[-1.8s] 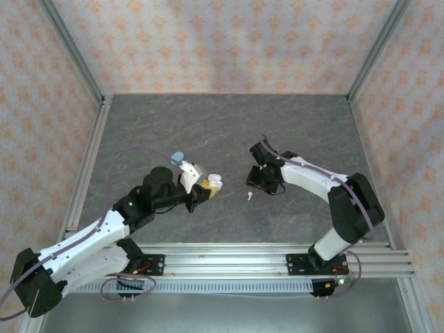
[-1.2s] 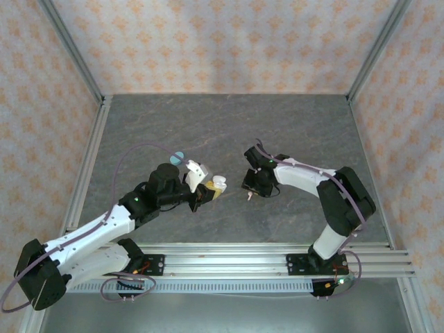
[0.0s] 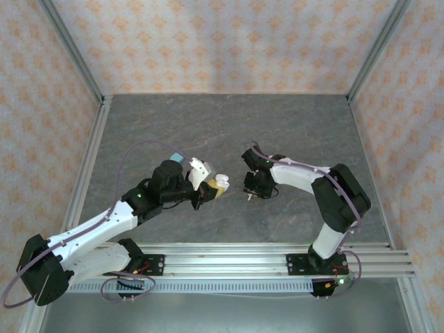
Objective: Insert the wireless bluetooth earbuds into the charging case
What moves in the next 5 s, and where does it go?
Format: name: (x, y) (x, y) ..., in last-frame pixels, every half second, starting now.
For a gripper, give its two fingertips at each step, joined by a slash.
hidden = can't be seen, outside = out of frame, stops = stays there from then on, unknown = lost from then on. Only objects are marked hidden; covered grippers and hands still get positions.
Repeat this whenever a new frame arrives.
white charging case: (222, 182) (222, 183) (223, 181) (225, 179) (228, 176) (231, 173) stops
white earbud: (250, 196) (250, 196) (251, 188) (247, 182) (241, 176) (234, 170) (231, 168) (231, 168) (230, 170) hidden hidden
robot's left gripper: (220, 187)/(221, 188) (221, 187)/(221, 188) (221, 187)/(221, 188) (224, 181)/(225, 182) (229, 177)/(229, 178) stops
robot's right gripper: (248, 192)/(254, 194) (249, 193)/(254, 194) (249, 187)/(251, 187) (262, 163)/(263, 163) (258, 152)/(259, 152) (234, 164)/(236, 163) (232, 159)/(234, 157) (231, 163)/(233, 161) (230, 165)/(232, 163) (227, 169)/(231, 165) (223, 171)/(231, 162)

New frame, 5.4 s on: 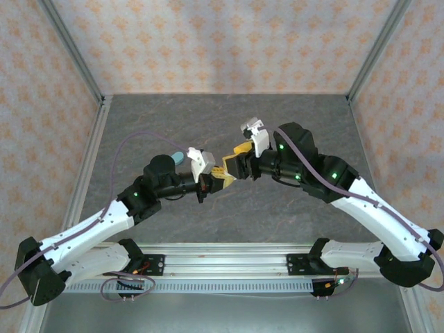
white charging case: (230, 171) (225, 170) (221, 178) (226, 180) (229, 180) (231, 180) (230, 179) (228, 178) (224, 175) (222, 173) (223, 170)
white earbud: hidden (223, 170) (219, 178) (225, 179) (228, 180) (229, 180) (229, 179) (226, 177) (222, 175) (220, 173) (221, 170)
robot's left gripper: (230, 175)/(231, 176) (225, 175)/(225, 176) (219, 182)/(220, 183) (224, 185)/(225, 186) (228, 184)/(229, 185) (229, 184)/(230, 185) (228, 184)/(229, 185) (227, 183)/(227, 184) (224, 179)/(225, 180) (220, 177)/(221, 178) (224, 170)/(224, 170)
robot's right gripper: (224, 160)/(235, 151) (244, 147)/(257, 145) (266, 160)/(275, 164) (267, 157)/(276, 162) (267, 154)/(276, 159) (268, 156)/(275, 159) (271, 158)/(274, 159) (267, 162)/(271, 163) (275, 147)/(279, 149) (274, 147)/(278, 148) (260, 150)/(264, 151)

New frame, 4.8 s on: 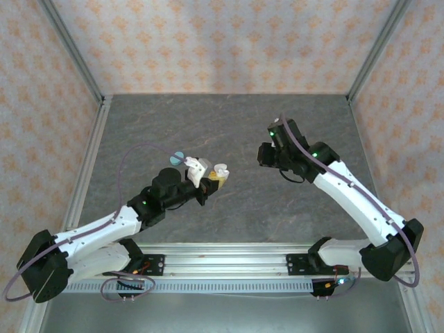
white charging case: (221, 172) (226, 166) (230, 163) (232, 162) stops
white earbud: (219, 172) (224, 166) (228, 163) (229, 162) (230, 162) (230, 162) (232, 162) stops
robot's left gripper: (221, 176)/(222, 177) (228, 167)/(228, 167) (229, 166)/(229, 167) (231, 166)/(232, 167) (232, 165)/(233, 166) (232, 165)/(233, 166) (234, 166)/(235, 167) stops
robot's right gripper: (262, 154)/(266, 154) (253, 152)/(257, 152) (245, 150)/(248, 150) (240, 151)/(243, 151) (237, 154)/(240, 153) (236, 154)/(240, 153) (238, 153)/(242, 153) (237, 154)/(241, 153) (237, 156)/(241, 155) (237, 159)/(241, 157) (236, 160)/(240, 159)

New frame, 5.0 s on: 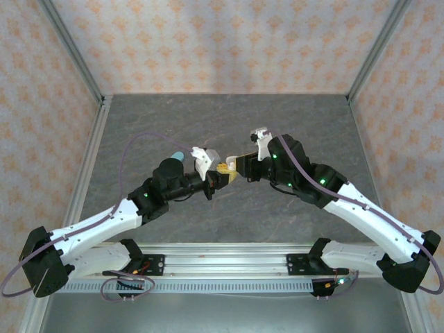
white charging case: (233, 165) (233, 165) (235, 166) (236, 168) (232, 169) (229, 168) (228, 161) (227, 149) (226, 138) (220, 132) (215, 127)
robot's left gripper: (233, 169)/(234, 170) (233, 169)/(234, 170) (234, 170)/(235, 171) (236, 172)/(236, 173) (230, 176)/(231, 178) (227, 171)/(228, 172) (224, 167)/(225, 168) (223, 162)/(224, 162) (225, 140)/(226, 140) (219, 128)/(220, 128) (208, 125)/(217, 124)
robot's right gripper: (236, 160)/(240, 159) (235, 161)/(243, 159) (240, 152)/(253, 149) (241, 154)/(246, 154) (237, 160)/(239, 161) (238, 172)/(240, 172) (243, 174)/(248, 174) (259, 166)/(271, 167) (284, 156)/(299, 163) (299, 150)/(322, 159) (311, 150)/(335, 162)

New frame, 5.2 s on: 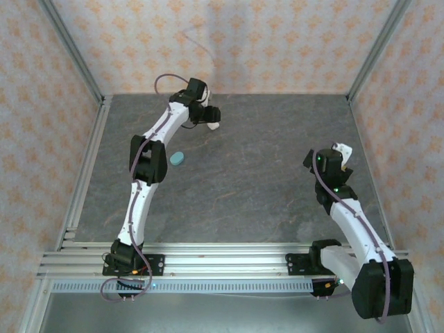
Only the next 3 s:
robot's left gripper: (205, 119)/(217, 118) (174, 109)/(198, 113) (134, 147)/(161, 150) (122, 163)/(150, 162) (125, 165)/(151, 163) (137, 159)/(161, 159) (137, 154)/(161, 153)
robot's right gripper: (316, 154)/(340, 166) (316, 159)/(340, 171) (315, 158)/(338, 170) (315, 156)/(338, 167) (312, 154)/(335, 164) (308, 153)/(331, 162) (307, 148)/(330, 157)

